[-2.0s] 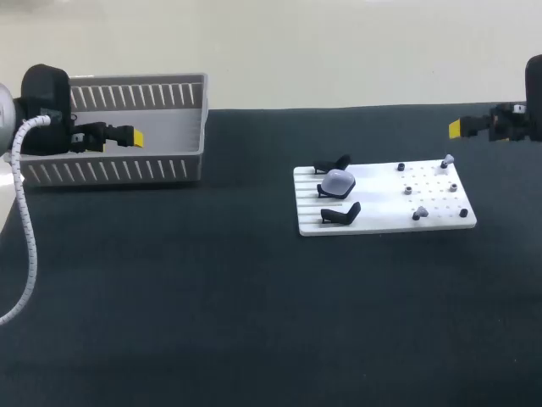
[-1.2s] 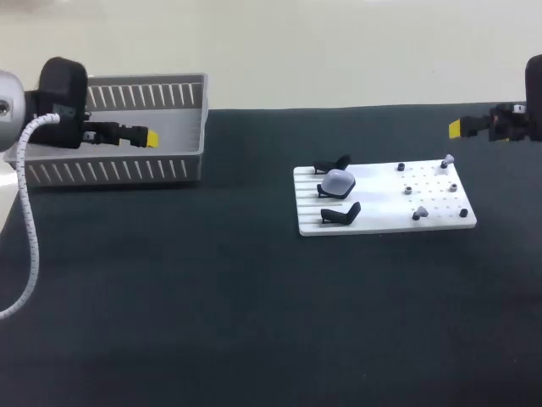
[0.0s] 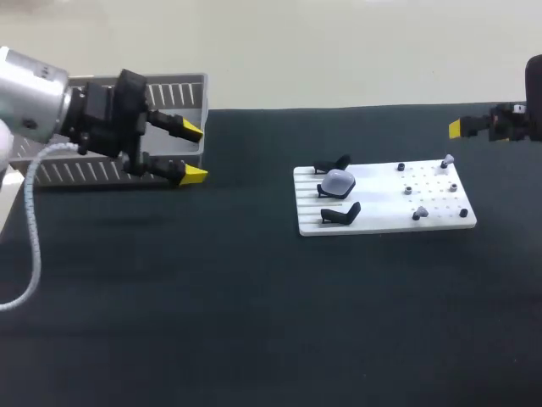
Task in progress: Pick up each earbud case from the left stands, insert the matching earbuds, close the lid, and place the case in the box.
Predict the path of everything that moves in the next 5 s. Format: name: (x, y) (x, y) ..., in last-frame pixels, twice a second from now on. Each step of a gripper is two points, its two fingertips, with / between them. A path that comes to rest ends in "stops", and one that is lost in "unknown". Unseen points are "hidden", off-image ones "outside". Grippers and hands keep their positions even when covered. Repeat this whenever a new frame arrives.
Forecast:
robot's left gripper: (198, 138)/(201, 177) (208, 138)/(209, 174) (217, 139)/(216, 177) (252, 141)/(246, 177) (273, 157)/(269, 190) (287, 166)/(285, 199) (299, 167)/(297, 199) (307, 174)/(305, 197) (315, 174)/(313, 197) (322, 175)/(320, 193) (325, 177)/(324, 192)

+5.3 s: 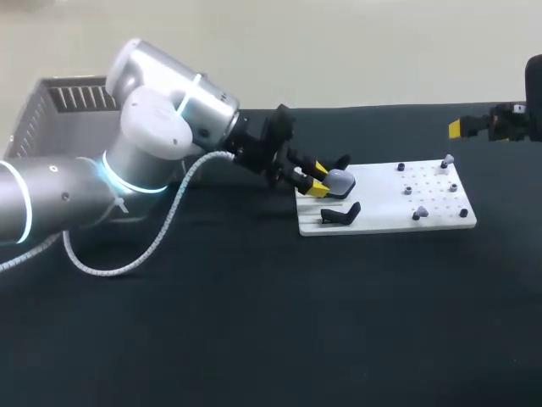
lavender earbud case: (338, 182) (338, 182) (338, 182) (338, 182) (338, 181) (328, 160) (321, 145) (320, 144) (324, 147) stops
robot's left gripper: (327, 180)/(326, 194) (328, 181)/(327, 194) (329, 181)/(328, 194) (330, 182)/(329, 195) (331, 183)/(330, 193) (323, 158)/(322, 169) (314, 145)/(312, 157) stops

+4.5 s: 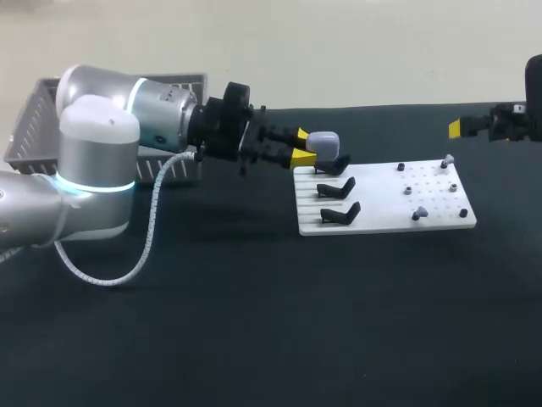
lavender earbud case: (323, 146) (325, 149) (328, 152) (332, 156) stops
robot's left gripper: (318, 146)/(315, 159) (317, 147)/(315, 159) (324, 154)/(322, 166) (328, 157)/(325, 168) stops
robot's right gripper: (452, 133)/(489, 136) (450, 137)/(487, 140) (433, 154)/(469, 150) (410, 169)/(445, 164) (385, 173)/(420, 166) (354, 171)/(389, 161) (338, 171)/(373, 162) (336, 166)/(372, 159) (334, 164)/(371, 158) (337, 161)/(374, 157) (343, 153)/(380, 150)

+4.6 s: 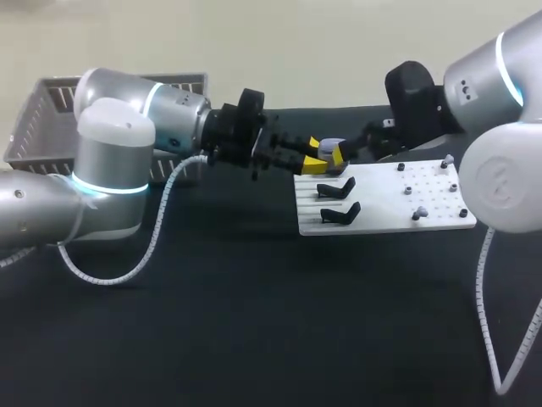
robot's right gripper: (338, 160)/(375, 156) (347, 151)/(384, 148) (373, 145)/(412, 135) (422, 153)/(468, 136) (435, 162)/(481, 135) (432, 165)/(468, 148) (439, 164)/(458, 156) (439, 163)/(459, 154) (440, 165)/(459, 158) stops

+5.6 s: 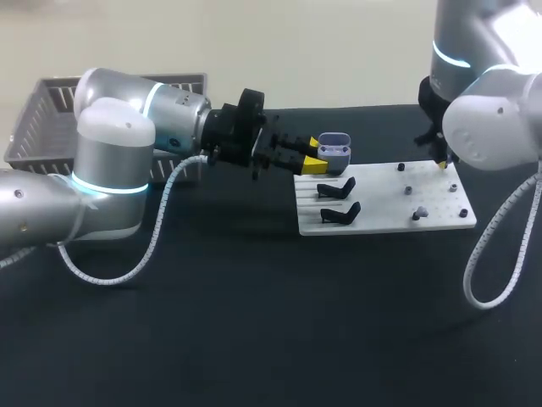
lavender earbud: (448, 160) (448, 160) (449, 160) (448, 156) (427, 156) (396, 157) (386, 155) (367, 151) (354, 145) (340, 139) (339, 139)
robot's right gripper: (444, 166)/(456, 161) (444, 166)/(456, 160) (447, 163)/(455, 160) (445, 156)/(454, 153) (427, 163)/(438, 161) (389, 159)/(401, 156) (385, 156)/(397, 153) (366, 150)/(378, 151) (355, 145)/(366, 145) (344, 137)/(355, 139) (343, 135)/(352, 139)

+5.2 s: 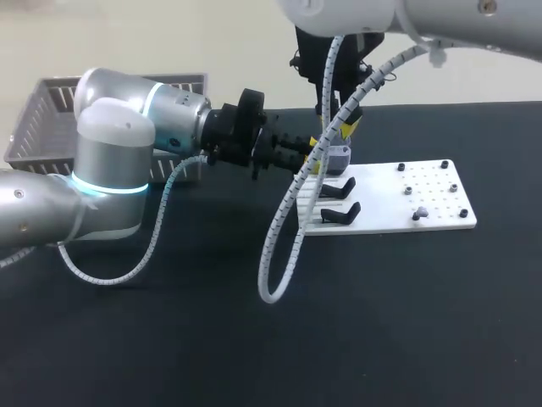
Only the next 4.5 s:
lavender earbud: (338, 139) (337, 141) (338, 143) (339, 144) (339, 147) stops
robot's right gripper: (338, 134)/(347, 137) (336, 138)/(345, 142) (336, 141)/(345, 144) (338, 141)/(347, 144) (340, 145)/(348, 148) (323, 140)/(360, 151) (336, 164)/(394, 181) (386, 192)/(442, 217) (403, 189)/(453, 222) (407, 186)/(455, 220)

